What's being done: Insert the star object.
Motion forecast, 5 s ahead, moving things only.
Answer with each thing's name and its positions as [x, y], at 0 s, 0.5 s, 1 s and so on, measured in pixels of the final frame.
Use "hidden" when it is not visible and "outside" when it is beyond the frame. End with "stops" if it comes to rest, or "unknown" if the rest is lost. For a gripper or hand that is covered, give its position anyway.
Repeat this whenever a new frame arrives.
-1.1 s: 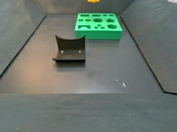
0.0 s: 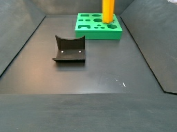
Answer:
yellow star peg: [108, 11] [110, 11] [111, 11] [114, 10] [115, 10] [114, 9] [113, 9] [112, 10] [112, 10] [113, 10] [115, 10]

